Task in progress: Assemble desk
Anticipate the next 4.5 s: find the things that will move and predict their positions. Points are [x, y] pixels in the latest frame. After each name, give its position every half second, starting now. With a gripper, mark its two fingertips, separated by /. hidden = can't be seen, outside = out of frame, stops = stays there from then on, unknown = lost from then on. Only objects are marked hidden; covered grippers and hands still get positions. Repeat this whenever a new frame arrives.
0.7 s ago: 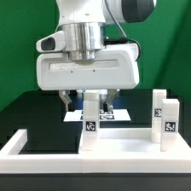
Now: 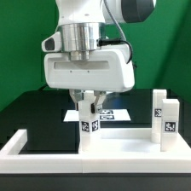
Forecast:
robot gripper: [79, 110]/[93, 113] [89, 110]/[90, 115] [88, 108]/[93, 116] [81, 108]/[98, 116] [77, 111]/[103, 116] [80, 114]/[103, 118] [87, 115]/[98, 119] [98, 115]/[93, 121] [102, 115]/[91, 121] [105, 98]/[91, 103]

